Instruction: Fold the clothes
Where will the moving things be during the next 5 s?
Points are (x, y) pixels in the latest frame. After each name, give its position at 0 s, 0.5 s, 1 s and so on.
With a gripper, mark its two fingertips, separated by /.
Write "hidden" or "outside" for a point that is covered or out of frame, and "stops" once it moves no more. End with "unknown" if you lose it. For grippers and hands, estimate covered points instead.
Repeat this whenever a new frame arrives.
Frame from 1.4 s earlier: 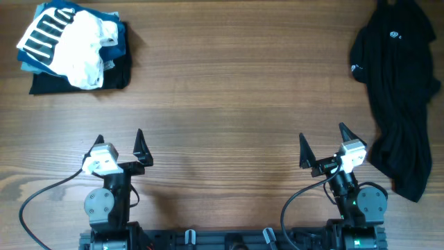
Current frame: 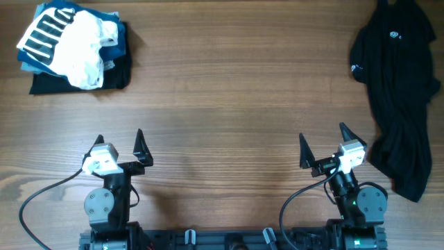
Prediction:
black polo shirt: (398, 90) (398, 90) (398, 90) (398, 90) (398, 90) (398, 90) (398, 90) (398, 90) (393, 91) (355, 99) (318, 107)
robot's left gripper: (102, 136)/(138, 131) (102, 136)/(138, 130) (102, 136)/(138, 130) (111, 129)/(147, 130) (105, 118)/(142, 115) (144, 114)/(169, 103) (170, 79)/(204, 77) (177, 87)/(209, 86) (177, 88)/(209, 87) (149, 75)/(156, 73) (141, 76)/(146, 74)
robot's right gripper: (302, 135)/(339, 124) (303, 135)/(339, 124) (302, 134)/(339, 122) (307, 129)/(347, 116) (302, 76)/(341, 59) (283, 62)/(312, 50) (372, 22)/(402, 30) (344, 51)/(361, 53) (349, 63)/(355, 64) (272, 70)/(273, 70) (273, 51)/(276, 50)

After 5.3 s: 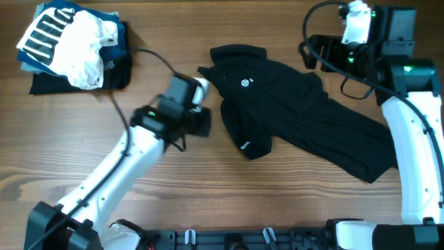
black polo shirt: (295, 111) (295, 111) (295, 111) (287, 109) (251, 98) (212, 91) (205, 90) (213, 84) (215, 82) (214, 81) (212, 79)
robot's left gripper: (200, 117)/(207, 118) (238, 146)/(252, 158) (243, 143)/(255, 159) (249, 154)/(251, 157) (221, 75)/(221, 75) (178, 13)/(178, 13) (174, 12)/(174, 12) (174, 13)/(174, 13) (176, 17)/(176, 17) stops
robot's right gripper: (301, 46)/(335, 48) (299, 49)/(332, 52) (299, 48)/(332, 51) (299, 50)/(332, 53) (303, 63)/(332, 68) (272, 92)/(294, 90) (269, 113)/(281, 113) (305, 84)/(305, 84) (283, 93)/(294, 94) (264, 121)/(283, 116) (280, 111)/(280, 111)

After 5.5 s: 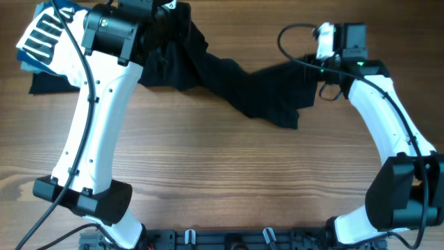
black polo shirt: (225, 76) (249, 62) (242, 67) (236, 85) (237, 100) (260, 97) (250, 93) (250, 92) (246, 92) (236, 94) (266, 111)
robot's left gripper: (176, 16)/(176, 16) (165, 7)/(165, 7) outside outside (115, 4)/(115, 4) (203, 24)/(203, 25) (167, 27)/(167, 27) (167, 28)/(167, 28) (153, 4)/(153, 4) (30, 21)/(31, 21) (135, 39)/(136, 39)
robot's right gripper: (307, 64)/(307, 64) (368, 8)/(368, 8) (382, 34)/(383, 34) (381, 59)/(381, 59) (399, 59)/(399, 59) (343, 58)/(361, 67) (265, 126)/(282, 123) (273, 133)/(276, 133) (362, 46)/(362, 46) outside (397, 65)/(398, 65)

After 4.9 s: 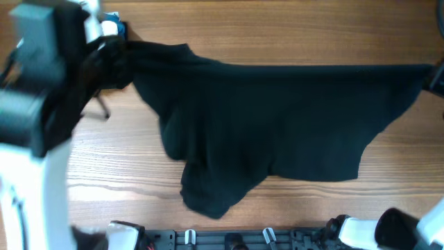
black polo shirt: (267, 117) (262, 96) (261, 95) (262, 104) (262, 108) (262, 108) (262, 108) (261, 108) (256, 108) (251, 107) (249, 106)
robot's left gripper: (111, 44)/(111, 44) outside (180, 4)/(180, 4) (175, 40)/(176, 40) (169, 69)/(185, 69) (160, 87)/(188, 83) (169, 119)/(185, 110) (172, 109)/(172, 109) (174, 101)/(206, 105) (144, 110)/(157, 101) (160, 102)/(175, 90)
robot's right gripper: (427, 72)/(427, 72) (357, 27)/(358, 27) (348, 38)/(348, 39) (354, 62)/(354, 62) (347, 67)/(361, 72) (331, 50)/(355, 56) stops

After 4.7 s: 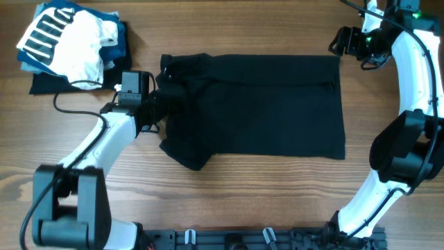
black polo shirt: (248, 106) (249, 106) (241, 105) (220, 103) (219, 103) (234, 104) (243, 104) (243, 104) (243, 104) (243, 104) (230, 115)
robot's left gripper: (153, 116)/(169, 103) (164, 96)/(177, 86) (165, 91)/(165, 90) (136, 70)/(139, 70) (122, 115)/(151, 105) (136, 112)/(164, 102) (140, 126)/(167, 114) (177, 164)/(190, 154) (185, 148)/(185, 148) (185, 146)/(185, 146) (155, 152)/(155, 152)
robot's right gripper: (330, 48)/(356, 55) (330, 49)/(356, 56) (330, 49)/(355, 57) (330, 49)/(356, 57) (287, 88)/(311, 92) (282, 102)/(304, 107) (330, 82)/(361, 100) (331, 127)/(352, 147) (322, 141)/(338, 157) (324, 147)/(324, 148) (324, 146)/(324, 146)

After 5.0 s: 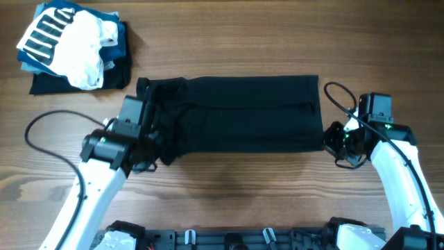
black polo shirt: (230, 115) (232, 108) (232, 108) (239, 109) (266, 109) (249, 110) (248, 110) (247, 110) (247, 110) (247, 110) (241, 109)
robot's left gripper: (155, 152)/(155, 152) (166, 111)/(166, 111) (136, 120)/(161, 99) (126, 133)/(153, 113) (114, 116)/(143, 97) (113, 118)/(143, 98) (113, 118)/(143, 98) (113, 117)/(143, 97) (163, 112)/(188, 102) (190, 92)/(200, 88) (179, 102)/(184, 99)
robot's right gripper: (324, 146)/(324, 146) (316, 104)/(317, 104) (306, 98)/(331, 105) (307, 108)/(313, 109) (342, 95)/(343, 95) (262, 104)/(293, 104) (276, 88)/(294, 90) (246, 81)/(267, 84) (275, 80)/(305, 86) stops

